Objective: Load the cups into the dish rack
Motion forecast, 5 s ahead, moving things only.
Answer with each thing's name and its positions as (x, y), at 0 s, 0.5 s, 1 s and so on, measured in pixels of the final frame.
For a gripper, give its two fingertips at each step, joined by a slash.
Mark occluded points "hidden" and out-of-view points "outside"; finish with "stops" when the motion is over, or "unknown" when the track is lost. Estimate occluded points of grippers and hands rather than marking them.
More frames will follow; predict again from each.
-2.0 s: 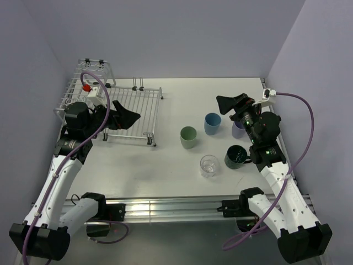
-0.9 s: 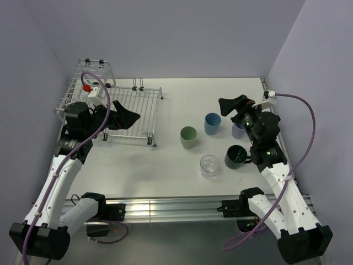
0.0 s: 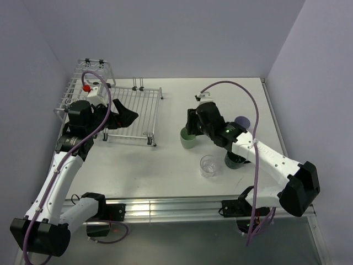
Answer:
light green cup: (189, 137) (189, 137) (189, 137) (189, 137) (189, 137) (181, 119) (166, 91) (161, 90) stops
robot's left gripper: (121, 115)/(137, 114) (122, 115)/(137, 114) (121, 115)/(137, 114) (121, 116)/(137, 114) (121, 116)/(137, 114) (122, 108)/(137, 105) (135, 91)/(147, 87) (148, 82)/(156, 82) (152, 88)/(159, 89) (152, 90)/(159, 91) (155, 92)/(161, 92)
robot's right gripper: (187, 126)/(196, 124) (182, 135)/(189, 133) (180, 138)/(187, 136) (180, 138)/(185, 137) (182, 137)/(182, 137) (174, 118)/(174, 118) (167, 84)/(167, 84) (164, 82)/(164, 82) (167, 81)/(167, 81) stops

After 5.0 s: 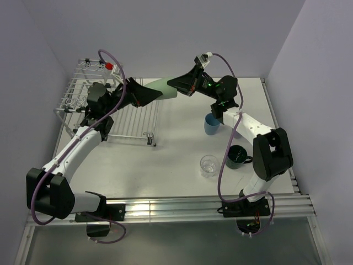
light green cup: (161, 89) (162, 89) (158, 87) (143, 72) (135, 81) (125, 91) (121, 95) stops
robot's left gripper: (155, 92)/(161, 92) (156, 92)/(162, 92) (153, 93)/(160, 92) (132, 78)/(146, 74) (128, 93)/(142, 92) (117, 93)/(131, 92) (113, 97)/(127, 96) (113, 97)/(127, 96) (113, 97)/(129, 95) (114, 98)/(131, 96) (113, 94)/(131, 93)
robot's right gripper: (167, 82)/(167, 82) (167, 82)/(167, 82) (170, 82)/(171, 86) (190, 75)/(194, 79) (192, 89)/(200, 93) (188, 94)/(196, 97) (185, 96)/(193, 99) (184, 97)/(192, 100) stops

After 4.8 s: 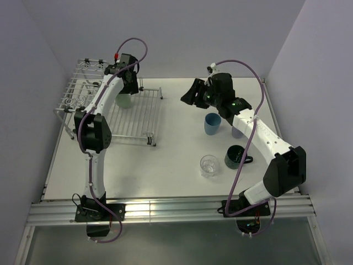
blue cup: (212, 124) (212, 124) (212, 124) (212, 124) (214, 125) (200, 110) (174, 96) (166, 93) (165, 93) (159, 84) (145, 82)
robot's left gripper: (113, 95)/(131, 94) (122, 97)/(142, 96) (137, 105)/(156, 104) (138, 104)/(157, 103) (138, 105)/(157, 104) (144, 112)/(160, 108) (159, 97)/(166, 94) (163, 97)/(167, 95) (164, 98)/(166, 96) (157, 93)/(164, 90) (136, 76)/(149, 72)
robot's right gripper: (181, 99)/(190, 101) (198, 103)/(208, 105) (207, 119)/(216, 120) (205, 123)/(213, 124) (207, 123)/(208, 123) (198, 110)/(198, 110) (173, 90)/(173, 90) (170, 88)/(170, 88) (171, 87)/(171, 87) (178, 84)/(181, 88) (193, 93)/(200, 97)

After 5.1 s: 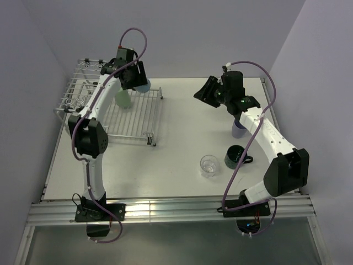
blue cup: (140, 82) (138, 90) (138, 95) stops
clear glass tumbler: (209, 166) (209, 166) (209, 166) (209, 166) (209, 166) (209, 166) (209, 166) (209, 166) (207, 162) (195, 134) (182, 106)
robot's left gripper: (133, 87)/(146, 84) (129, 95)/(143, 93) (130, 99)/(143, 97) (128, 98)/(144, 96) (129, 99)/(145, 97) (125, 91)/(142, 88) (125, 95)/(145, 91) (130, 102)/(148, 99) (132, 103)/(150, 100) (137, 101)/(154, 99) (152, 92)/(157, 90)
robot's right gripper: (195, 95)/(202, 99) (195, 96)/(202, 100) (195, 97)/(202, 100) (194, 97)/(201, 100) (194, 98)/(201, 100) (194, 106)/(202, 108) (197, 142)/(205, 142) (197, 162)/(205, 161) (199, 167)/(202, 167) (187, 143)/(187, 143) (181, 101)/(181, 101)

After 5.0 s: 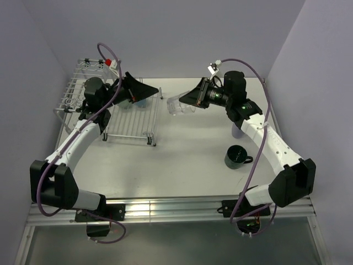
clear glass tumbler: (181, 104) (173, 97) (171, 96) (171, 96) (163, 86) (142, 97) (129, 102) (122, 105) stops
robot's left gripper: (153, 91)/(157, 89) (163, 95)/(167, 95) (169, 99)/(173, 100) (169, 98)/(173, 99) (157, 91)/(166, 90) (129, 95)/(144, 93) (120, 107)/(136, 106) (114, 110)/(129, 109) (111, 110)/(126, 109) (109, 109)/(127, 107) (109, 106)/(128, 104)
robot's right gripper: (180, 99)/(180, 99) (174, 91)/(174, 91) (174, 91)/(174, 91) (175, 90)/(175, 91) (186, 88)/(188, 91) (193, 95)/(198, 98) (192, 98)/(197, 100) (190, 100)/(195, 102) (188, 101)/(193, 104) (187, 102)/(192, 105) (187, 104)/(193, 106)

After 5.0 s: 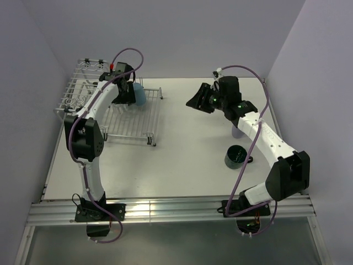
dark green mug: (237, 157) (237, 157) (237, 157) (236, 157) (236, 158) (233, 158) (204, 143) (173, 112) (166, 100) (166, 97) (164, 95)
robot's left gripper: (109, 107)/(128, 105) (117, 97)/(137, 95) (130, 101)/(150, 99) (132, 103)/(152, 101) (133, 103)/(153, 102) (133, 104)/(153, 103) (140, 104)/(159, 102) (150, 102)/(159, 100) (155, 99)/(162, 100) (154, 97)/(164, 101) (151, 94)/(162, 100)
robot's right gripper: (187, 104)/(192, 106) (199, 110)/(206, 112) (219, 142)/(226, 145) (224, 150)/(231, 154) (225, 152)/(232, 156) (227, 153)/(227, 153) (198, 137)/(198, 137) (170, 106)/(170, 106) (167, 93)/(167, 93) (168, 90)/(168, 90) (167, 88)/(167, 88)

